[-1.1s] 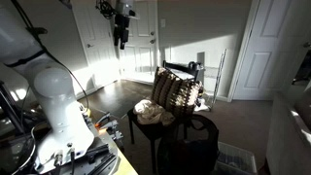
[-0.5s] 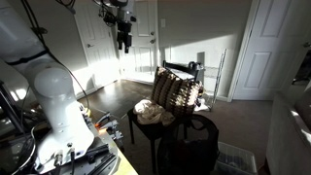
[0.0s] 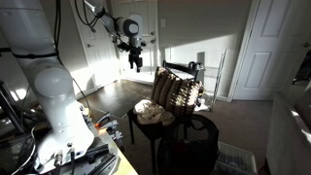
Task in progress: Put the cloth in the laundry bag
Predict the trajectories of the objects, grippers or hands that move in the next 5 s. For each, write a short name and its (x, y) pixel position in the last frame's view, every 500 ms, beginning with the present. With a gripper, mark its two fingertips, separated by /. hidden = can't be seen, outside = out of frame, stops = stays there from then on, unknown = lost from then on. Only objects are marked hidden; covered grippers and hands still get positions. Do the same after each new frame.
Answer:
gripper: (138, 72)/(132, 69) (149, 85)/(143, 83) (152, 91)/(147, 90) (152, 91)/(147, 90) (153, 96)/(148, 93) (151, 104)/(146, 100) (156, 108)/(150, 104) (157, 109)/(151, 105) (157, 111)/(152, 107) (158, 115)/(154, 111) (158, 112)/(157, 111)

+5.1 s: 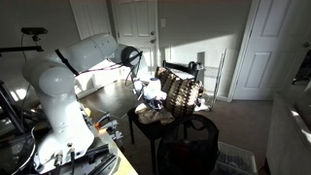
beige cloth: (153, 114) (154, 110) (155, 106) (157, 101) (166, 99) (172, 105) (181, 112) (193, 118) (192, 130) (189, 145) (189, 145)
gripper: (158, 112)/(157, 111) (156, 107)/(156, 107) (155, 99)/(154, 98) (156, 92)/(155, 92) (165, 89)/(164, 88) (171, 94)/(171, 93) (181, 102)/(181, 101) (193, 106)/(193, 105) (193, 108)/(193, 104) (185, 102)/(184, 95) (179, 98)/(177, 90)

